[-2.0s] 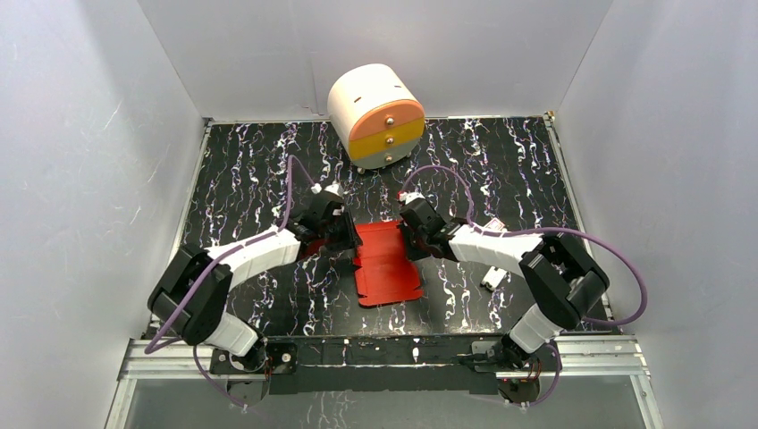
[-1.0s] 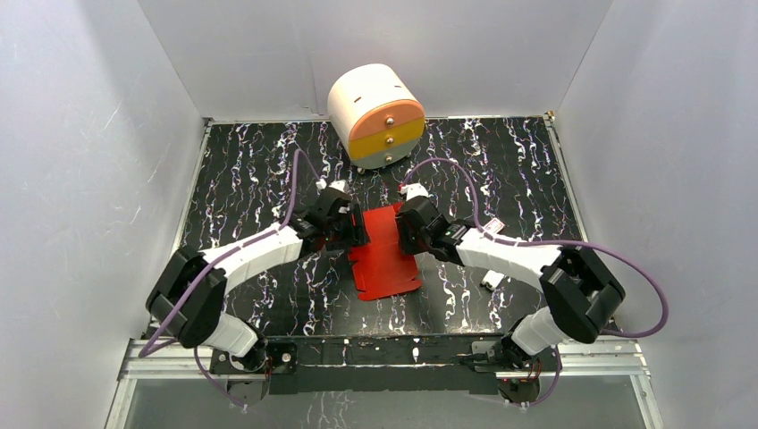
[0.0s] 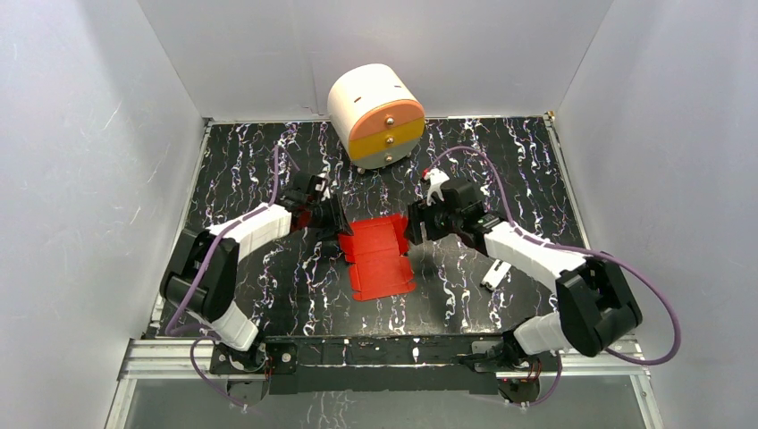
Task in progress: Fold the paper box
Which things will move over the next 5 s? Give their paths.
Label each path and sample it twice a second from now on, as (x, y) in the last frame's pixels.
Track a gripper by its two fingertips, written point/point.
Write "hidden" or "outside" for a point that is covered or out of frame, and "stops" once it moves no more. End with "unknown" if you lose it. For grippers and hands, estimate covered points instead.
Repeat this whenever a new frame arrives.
robot's left gripper: (342, 237)/(352, 234) (349, 231)/(349, 231) (350, 225)/(350, 225) (351, 221)/(351, 221) (350, 222)/(351, 222) (334, 218)/(348, 217) (361, 251)/(369, 248) (357, 264)/(362, 262) (360, 265)/(363, 264) (369, 255)/(370, 254) (370, 257)/(371, 256)
robot's right gripper: (404, 234)/(425, 225) (392, 222)/(412, 211) (392, 218)/(405, 205) (388, 223)/(393, 216) (389, 224)/(389, 224) (393, 227)/(393, 227) (387, 232)/(387, 232) (387, 234)/(387, 234) (386, 226)/(386, 226) (382, 224)/(382, 224) (377, 223)/(377, 223)

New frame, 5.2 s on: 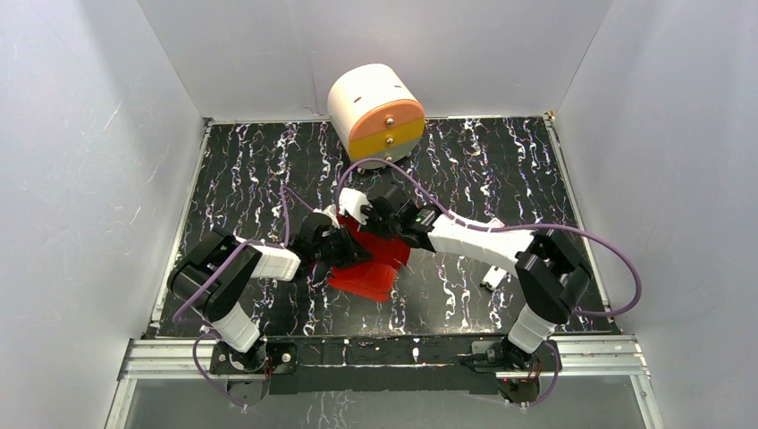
red paper box: (370, 258) (369, 259) (365, 262) (362, 262) (359, 263) (354, 267) (353, 270) (353, 270) (353, 270) (352, 274) (351, 278)
robot's left gripper: (371, 257)/(372, 256) (372, 256)/(373, 256) (368, 258)/(370, 257) (368, 254)/(369, 253) (368, 255)/(369, 254) (359, 258)/(359, 258) (354, 258)/(354, 258) stops
robot's right gripper: (375, 224)/(375, 224) (373, 227)/(373, 227) (372, 230)/(372, 230) (376, 229)/(376, 229) (377, 229)/(377, 229) (373, 234)/(373, 234) (372, 235)/(372, 235) (371, 236)/(371, 236) (370, 237)/(370, 237) (367, 241)/(367, 241) (361, 246)/(361, 246)

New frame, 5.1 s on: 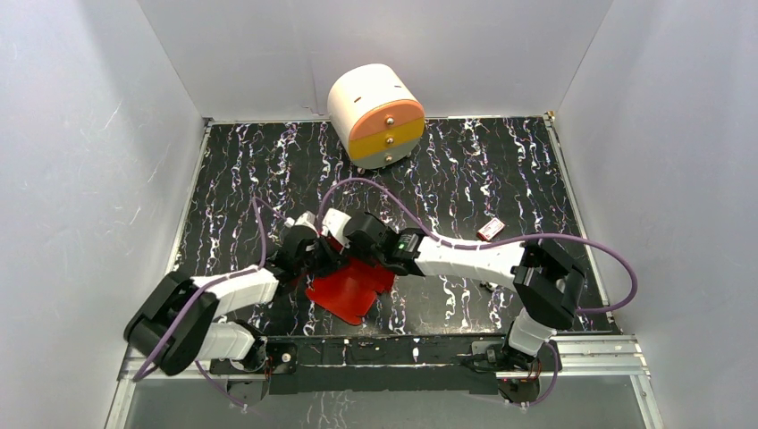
red paper box: (351, 279) (360, 279) (369, 280) (370, 277) (371, 277) (369, 272) (366, 267) (367, 267) stops
robot's left gripper: (350, 260)/(350, 260) (326, 251)/(331, 248) (316, 251)/(326, 245) (318, 240)/(330, 234) (319, 243)/(332, 236) (322, 232)/(335, 225) (320, 234)/(332, 229) (329, 233)/(334, 231) (341, 235)/(345, 234) (344, 238)/(348, 237) (347, 238)/(350, 237)
robot's right gripper: (363, 247)/(363, 247) (372, 245)/(372, 245) (373, 241)/(373, 241) (370, 238)/(370, 238) (371, 236)/(371, 236) stops

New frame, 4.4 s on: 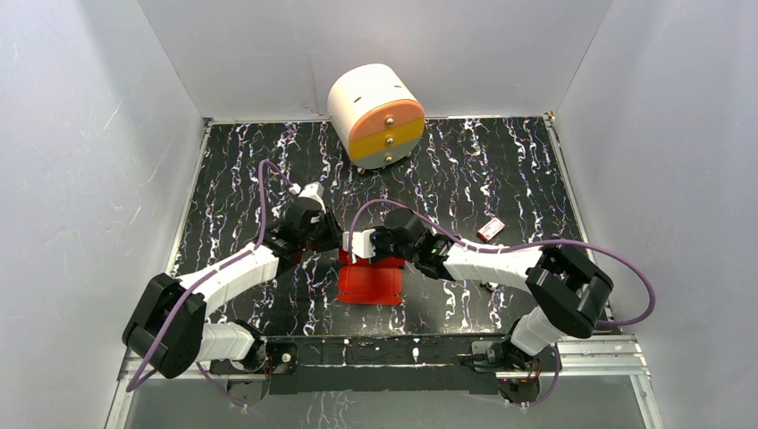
robot's left gripper: (344, 238)/(348, 237) (347, 237)/(350, 237) (346, 243)/(348, 243) (348, 244)/(349, 244) (348, 248)/(353, 247) (330, 234)/(336, 233) (314, 244)/(320, 242) (330, 245)/(336, 244) (342, 249)/(347, 250) (346, 251)/(351, 252) (347, 248)/(354, 251)

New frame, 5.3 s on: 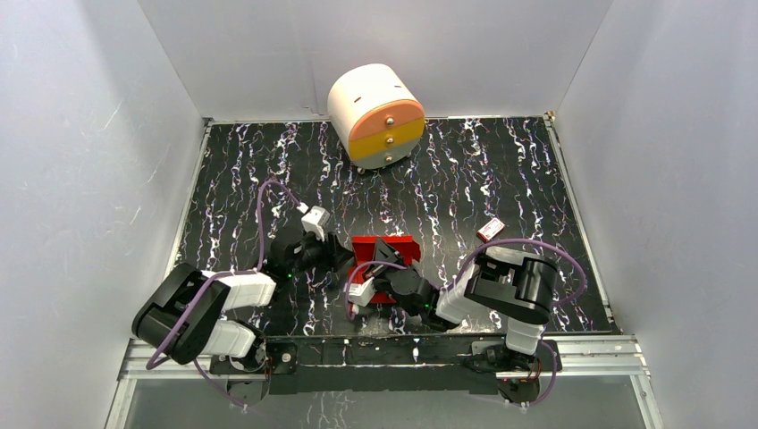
robot's left gripper: (345, 250)/(354, 254) (346, 253)/(354, 257) (349, 253)/(356, 258) (343, 242)/(352, 248) (315, 237)/(327, 237) (331, 249)/(341, 251) (339, 250)/(347, 253) (342, 252)/(350, 256) (347, 255)/(355, 260) (350, 256)/(356, 260) (352, 251)/(356, 253)

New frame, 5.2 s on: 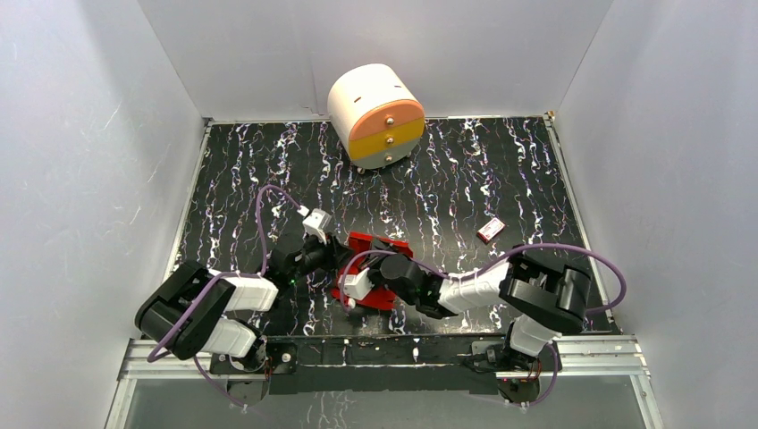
red paper box: (371, 271) (381, 260) (385, 258) (385, 258) (385, 254) (385, 247) (386, 239) (386, 253) (386, 266) stops
robot's left gripper: (351, 249)/(355, 250) (348, 249)/(351, 250) (348, 232)/(358, 236) (345, 226)/(357, 229) (346, 230)/(357, 232) (346, 230)/(357, 232) (336, 207)/(347, 208) (332, 206)/(343, 207) (344, 218)/(351, 219) (346, 242)/(352, 243) (347, 245)/(352, 247)
robot's right gripper: (372, 242)/(371, 240) (371, 250)/(371, 232) (411, 226)/(428, 213) (420, 255)/(432, 252) (419, 253)/(424, 251) (422, 254)/(422, 254) (419, 221)/(419, 221) (408, 216)/(408, 216) (400, 232)/(400, 232) (397, 238)/(397, 238) (394, 244)/(394, 244)

